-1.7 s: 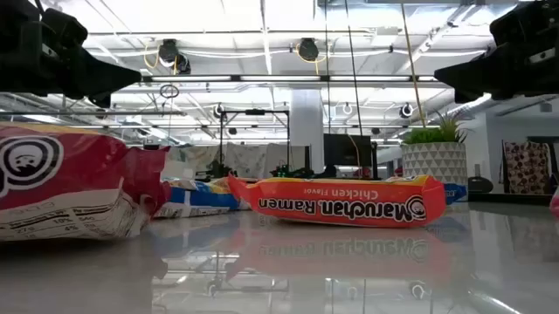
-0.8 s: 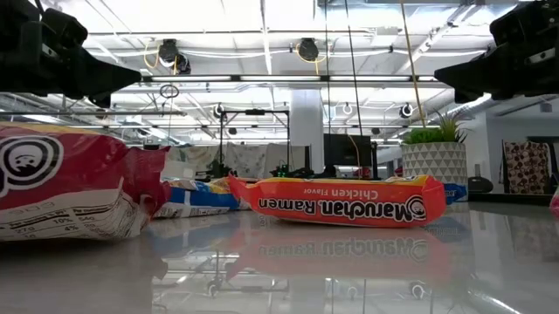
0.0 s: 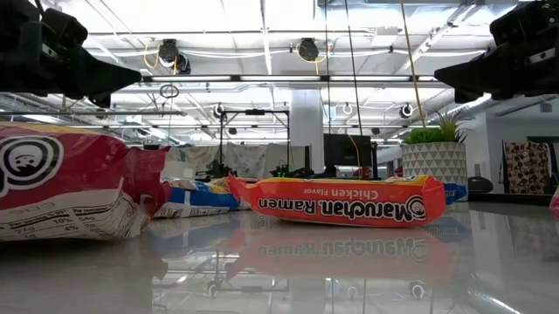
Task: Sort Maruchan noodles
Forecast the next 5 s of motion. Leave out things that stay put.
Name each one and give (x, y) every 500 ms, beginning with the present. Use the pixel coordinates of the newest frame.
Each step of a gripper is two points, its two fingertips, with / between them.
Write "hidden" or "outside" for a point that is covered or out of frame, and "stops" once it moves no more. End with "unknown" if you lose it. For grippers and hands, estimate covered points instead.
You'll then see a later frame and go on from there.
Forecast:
robot's right gripper: (438, 82)/(438, 82) (438, 82)/(438, 82) (438, 82)/(438, 82) (438, 82)/(438, 82) (438, 82)/(438, 82) (438, 82)/(438, 82) (440, 80)/(440, 80) (436, 46)/(436, 46) outside outside (407, 38)/(407, 38)

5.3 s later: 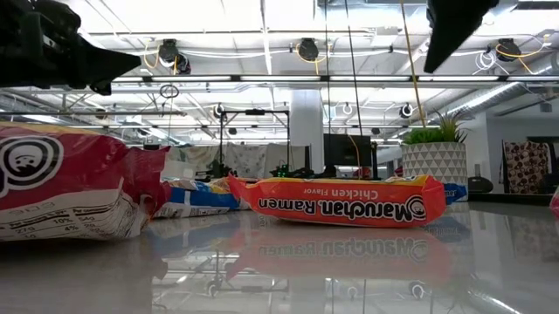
blue and yellow soy sauce ramen packet: (428, 192) (428, 192) (428, 192) (428, 192) (428, 192) (421, 191) (390, 183) (371, 152) (348, 103) (323, 52) (314, 22)
robot's left gripper: (141, 62)/(141, 62) (141, 61)/(141, 61) (146, 67)/(146, 67) (146, 67)/(146, 67) (147, 70)/(147, 70) (149, 69)/(149, 69) (149, 68)/(149, 68) (149, 62)/(148, 60) (156, 82)/(153, 68) (154, 48)/(142, 32) (160, 31)/(146, 12)
robot's right gripper: (427, 69)/(427, 69) (478, 137)/(476, 136) (494, 195)/(490, 189) (473, 204)/(470, 198) (460, 199)/(458, 191) (453, 196)/(452, 193) (427, 180)/(427, 180) (376, 117)/(376, 117) (345, 68)/(345, 68) (329, 16)/(329, 16) outside

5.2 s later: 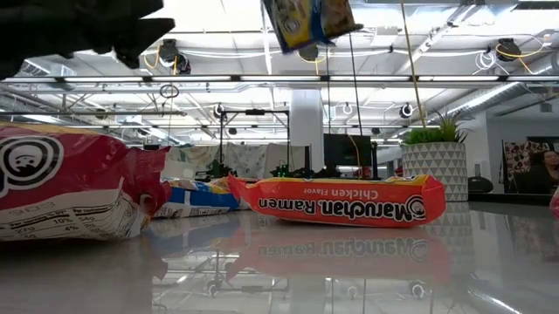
blue and yellow soy sauce ramen packet: (311, 10) (316, 8) (317, 6) (318, 4) (319, 4) (318, 4) (317, 4) (315, 6) (314, 12) (308, 29) (279, 37)
robot's left gripper: (176, 21)/(163, 2) (226, 27)/(220, 14) (252, 47)/(257, 25) (261, 26)/outside (278, 52)/(289, 8) (283, 52)/(301, 9) (286, 43)/(297, 18) (292, 31)/(296, 21) (292, 46)/(296, 38) (287, 62)/(290, 57) (246, 65)/(247, 61)

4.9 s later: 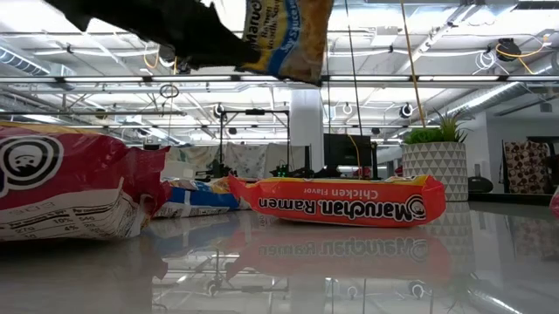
blue and yellow soy sauce ramen packet: (286, 35) (259, 40) (251, 33) (240, 64) (222, 89) (204, 114) (204, 119) (207, 119) (211, 121) (247, 81) (283, 42)
robot's left gripper: (255, 61)/(256, 58) (223, 67)/(222, 62) (214, 65)/(211, 58) (202, 88)/(198, 82) (178, 113)/(173, 108) (161, 121)/(154, 118) (162, 120)/(154, 117) (166, 117)/(159, 114) (171, 111)/(164, 108) (180, 107)/(172, 103) (194, 86)/(179, 75)
robot's right gripper: outside outside outside (239, 10)/(253, 24) (220, 21)/(232, 36) (208, 30)/(221, 44) (203, 56)/(216, 71) (204, 62)/(217, 77) (214, 77)/(222, 86) (219, 82)/(222, 86) (239, 66)/(241, 70)

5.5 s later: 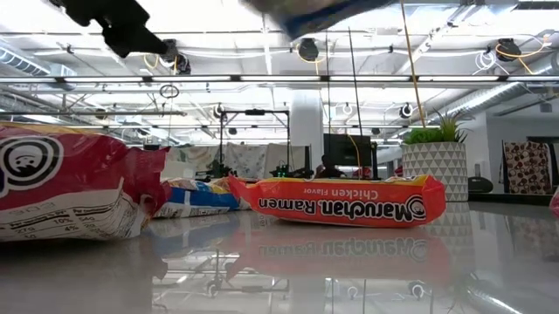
robot's left gripper: (166, 51)/(147, 21) (168, 30)/outside outside (230, 8)/outside (237, 14)/outside (238, 17)/outside (239, 18)/outside (240, 21)/outside (240, 53)/(253, 16) (240, 52)/(252, 12) (224, 57)/(234, 15)
robot's right gripper: outside outside outside outside outside outside outside outside outside outside/(429, 11) (351, 53)/(350, 58)

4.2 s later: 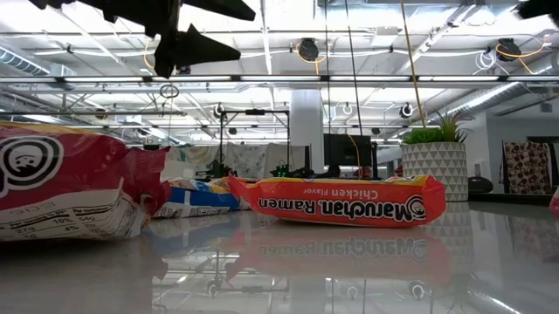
robot's left gripper: (240, 54)/(253, 16) (234, 51)/(243, 8) (220, 62)/(231, 21) (225, 68)/(234, 41) (232, 78)/(241, 57) (239, 83)/(246, 72) (245, 90)/(251, 83) stops
robot's right gripper: outside/(519, 1) (393, 12)/(390, 19) (339, 82)/(341, 85) (305, 124)/(308, 123) (299, 156)/(305, 153) (307, 158)/(315, 157) (308, 185)/(316, 183) (309, 188)/(317, 185) (309, 184)/(318, 180) (308, 198)/(316, 194) (310, 196)/(311, 196)

